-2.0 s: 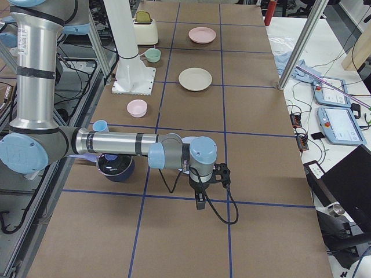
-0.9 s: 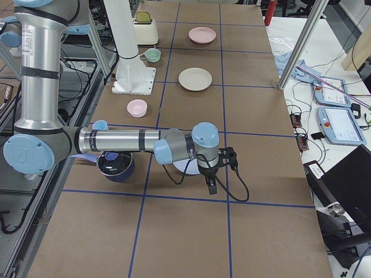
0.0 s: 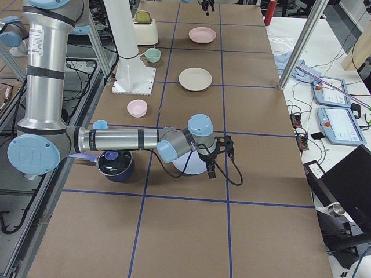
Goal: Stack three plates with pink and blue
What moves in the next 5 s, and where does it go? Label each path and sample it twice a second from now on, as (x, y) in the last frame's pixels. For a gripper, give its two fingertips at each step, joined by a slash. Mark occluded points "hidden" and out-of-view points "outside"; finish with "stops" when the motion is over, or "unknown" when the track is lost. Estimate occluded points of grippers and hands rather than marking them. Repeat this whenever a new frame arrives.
pink plate: (202, 35) (202, 35) (202, 36) (202, 36) (201, 36) (200, 38) (197, 51) (195, 64) (193, 77) stops
robot's left gripper: (213, 14)/(208, 18) (209, 25)/(206, 29) (207, 29)/(205, 32) (206, 31)/(206, 31) (205, 31)/(205, 31) (206, 29)/(206, 29) (201, 46)/(201, 46) (196, 65)/(196, 65) (196, 68)/(196, 68) (198, 63)/(196, 65) (209, 41)/(203, 46)
robot's right gripper: (210, 158)/(213, 176) (208, 160)/(210, 177) (207, 161)/(209, 178) (206, 161)/(209, 178) (206, 161)/(209, 178) (206, 161)/(209, 178) (206, 161)/(208, 179) (206, 161)/(208, 179) (206, 161)/(208, 179) (206, 161)/(208, 178) (201, 160)/(203, 178)

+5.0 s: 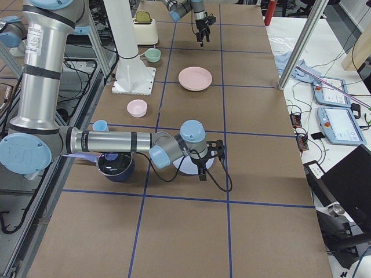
blue plate: (193, 155) (193, 155) (193, 155) (192, 152) (194, 141) (206, 115) (212, 94) (204, 83) (198, 76) stops
robot's left gripper: (208, 43)/(202, 47) (211, 32)/(205, 37) (210, 31)/(204, 35) (210, 30)/(203, 35) (209, 30)/(203, 34) (209, 16)/(204, 20) (209, 2)/(205, 7) stops
robot's right gripper: (202, 160)/(204, 178) (193, 159)/(194, 176) (189, 168)/(190, 183) (190, 173)/(190, 176) (195, 162)/(195, 162) (210, 136)/(210, 137) (210, 107)/(210, 108) (203, 87)/(203, 88) (194, 86)/(194, 86) (193, 84)/(192, 86) (197, 82)/(195, 91)

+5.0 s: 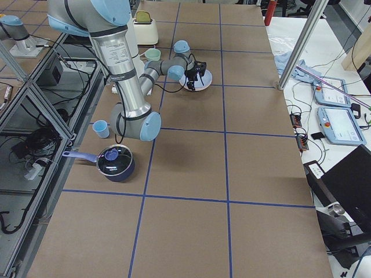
robot's left gripper: (208, 1)/(204, 5) (203, 2)/(200, 6) outside/(197, 1) outside stops
robot's right gripper: (196, 82)/(194, 90) (212, 89)/(211, 101) (230, 120)/(233, 133) (225, 166)/(233, 183) (198, 193)/(202, 213) (197, 192)/(200, 213) (200, 180)/(204, 199) (199, 180)/(203, 199) stops

